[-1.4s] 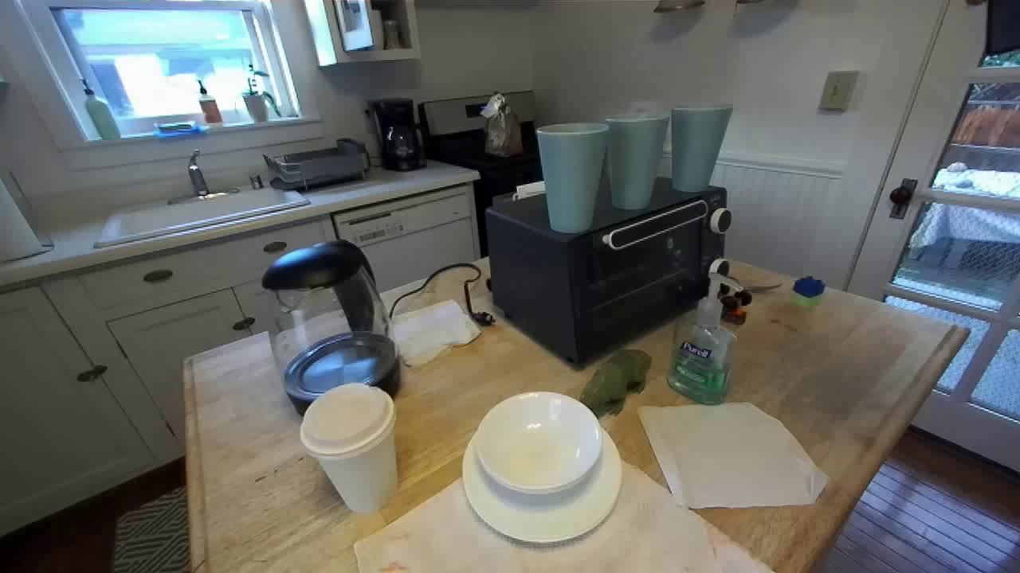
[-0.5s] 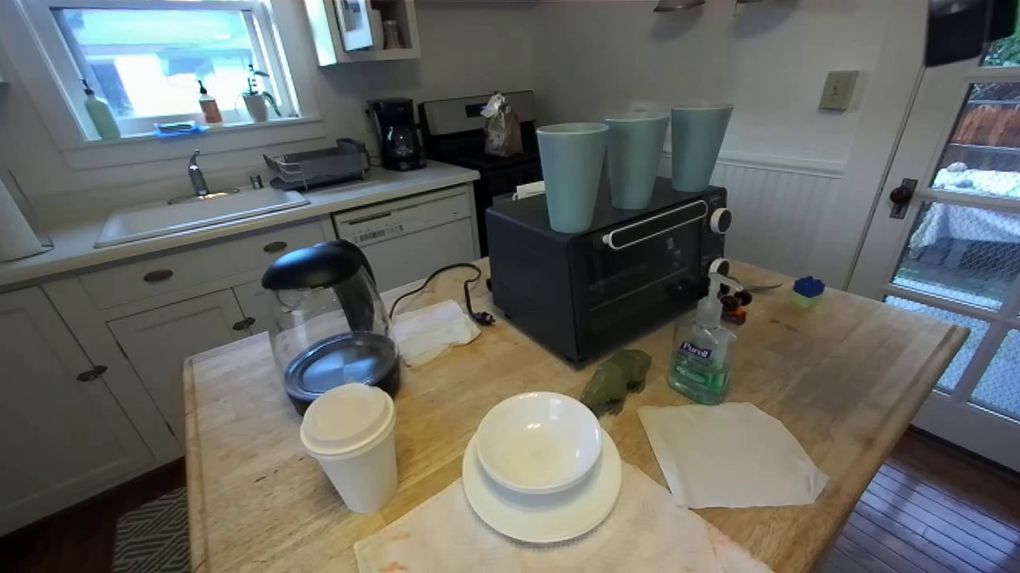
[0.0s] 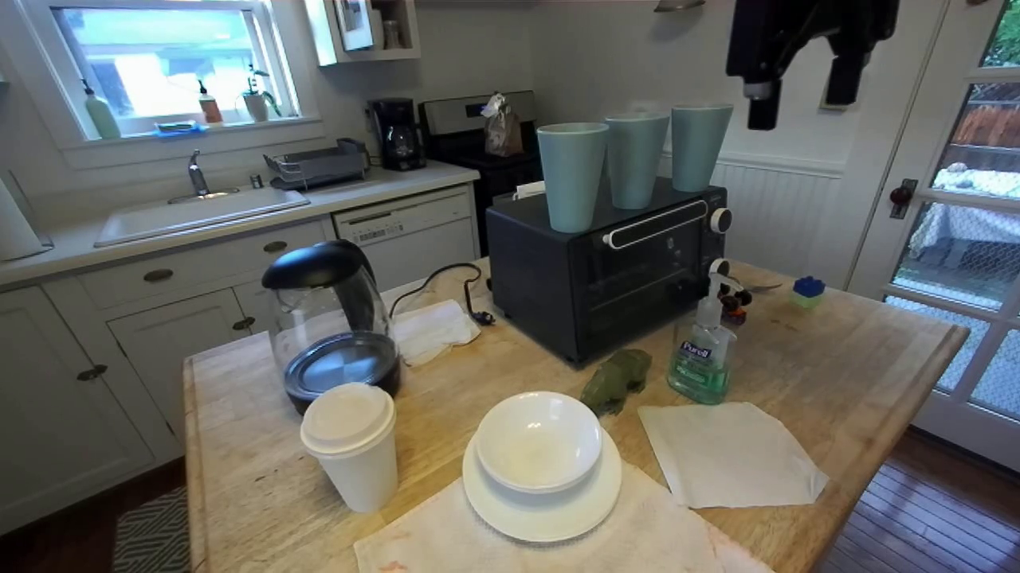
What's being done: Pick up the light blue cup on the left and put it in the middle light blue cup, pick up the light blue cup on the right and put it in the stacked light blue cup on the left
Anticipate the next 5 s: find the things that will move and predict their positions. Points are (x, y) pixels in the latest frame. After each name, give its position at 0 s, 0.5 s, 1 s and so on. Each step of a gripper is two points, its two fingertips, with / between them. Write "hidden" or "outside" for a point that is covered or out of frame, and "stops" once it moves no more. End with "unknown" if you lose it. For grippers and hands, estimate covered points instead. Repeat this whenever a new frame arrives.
gripper: (835, 103)/(761, 128) (720, 114)/(646, 117) (705, 126)/(633, 125) (700, 125)/(628, 122) (682, 130)/(612, 115) (663, 143)/(596, 120) (650, 157)/(586, 130) (645, 168)/(582, 141) (641, 170)/(579, 141) (629, 166)/(573, 136) (608, 163)/(585, 151)

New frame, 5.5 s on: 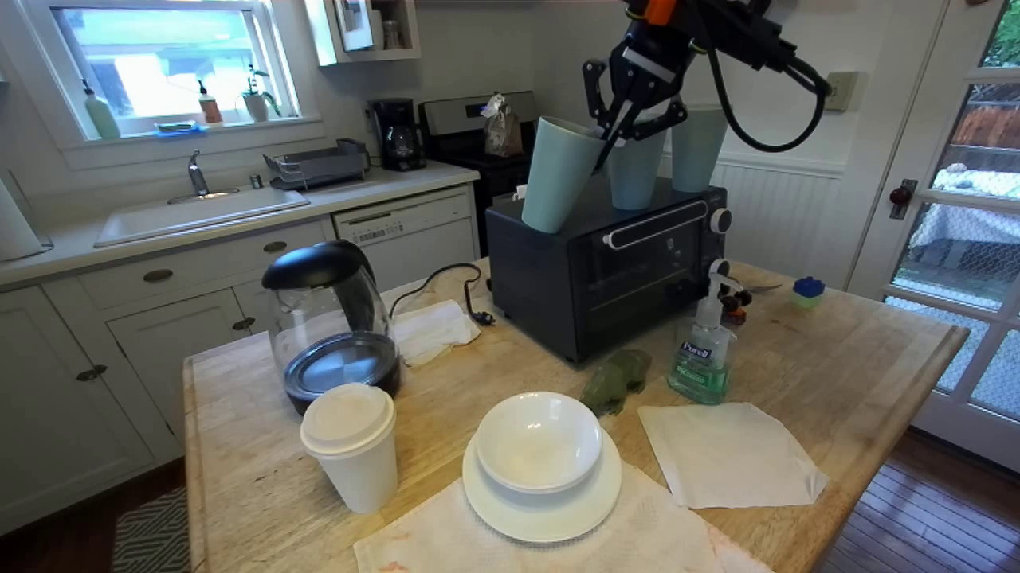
light blue cup: (559, 172) (562, 164) (555, 110) (567, 56) (603, 25) (641, 36) (657, 59) (651, 79) (643, 109) (640, 139) (639, 151)
gripper: (598, 161)/(596, 159) (602, 155)/(599, 154) (595, 102)/(593, 100) (609, 37)/(606, 35) outside outside (700, 23)/(697, 22) (692, 44)/(689, 44) (678, 80)/(675, 79) (678, 99)/(669, 98) (690, 79)/(646, 75)

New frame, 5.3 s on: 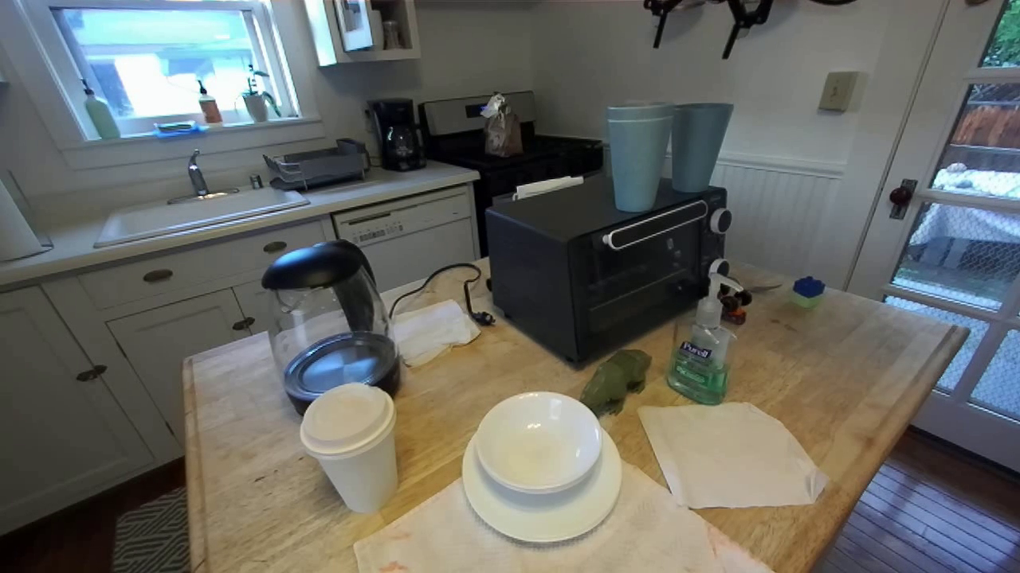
light blue cup: (696, 146) (696, 146) (696, 146) (696, 146) (696, 146) (692, 145) (688, 140) (687, 116) (683, 60) (661, 22) (659, 27)
gripper: (723, 55)/(661, 45) (740, 48)/(677, 39) (766, 73)/(704, 69) (770, 101)/(706, 102) (748, 125)/(693, 126) (725, 124)/(703, 124) (717, 119)/(714, 119) (720, 90)/(717, 90) (720, 29)/(717, 29) outside outside

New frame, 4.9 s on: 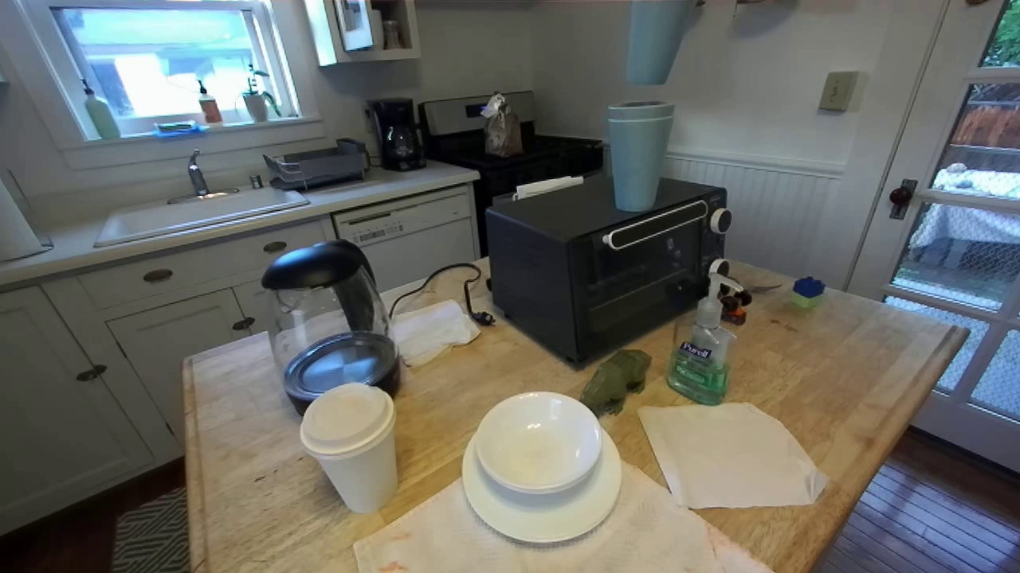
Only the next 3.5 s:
light blue cup: (658, 25) (664, 37) (667, 45) (663, 49) (659, 57) (647, 102) (638, 137) (639, 140)
gripper: outside (717, 4)/(714, 4) (714, 8)/(711, 7) (709, 14)/(706, 13) (701, 29)/(698, 29) (695, 49)/(690, 48) (708, 48)/(673, 42) (722, 26)/(656, 11)

